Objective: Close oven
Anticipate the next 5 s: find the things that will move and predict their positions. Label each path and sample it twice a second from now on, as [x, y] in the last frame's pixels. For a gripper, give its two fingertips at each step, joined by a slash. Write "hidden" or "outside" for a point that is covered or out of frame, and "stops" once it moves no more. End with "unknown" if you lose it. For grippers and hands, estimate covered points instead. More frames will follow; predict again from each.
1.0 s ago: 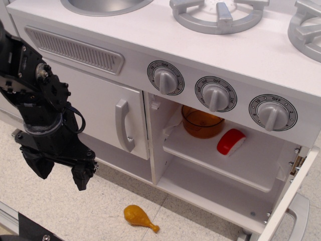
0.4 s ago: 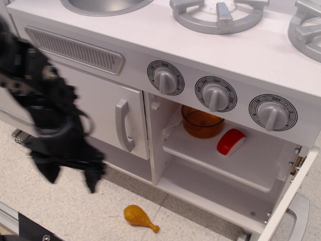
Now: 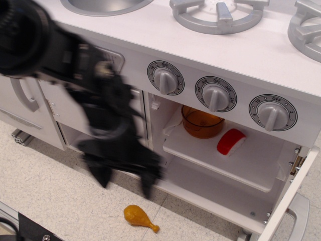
white oven door with window and gray handle: [275, 235] [275, 235] [275, 235] [270, 235] [243, 235] [222, 222] [215, 211] [215, 211] [215, 211] [212, 195] [214, 177]
black two-finger gripper: [104, 188]/[147, 198] [169, 222]/[222, 236] [207, 240]/[266, 240] [197, 240]/[251, 240] [165, 240]/[215, 240] [139, 196]/[184, 213] [120, 156]/[165, 167] [127, 211]/[172, 228] [136, 240]/[182, 240] [142, 198]/[182, 208] [148, 172]/[187, 176]

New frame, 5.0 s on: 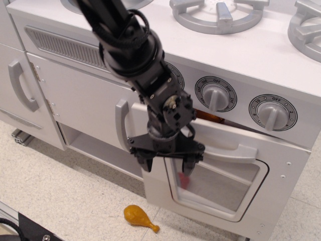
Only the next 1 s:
white oven door with window and gray handle: [214, 177] [216, 174] [219, 171]
black two-finger gripper: [148, 172]/[187, 176] [144, 171]/[182, 175] [139, 170]/[178, 174]

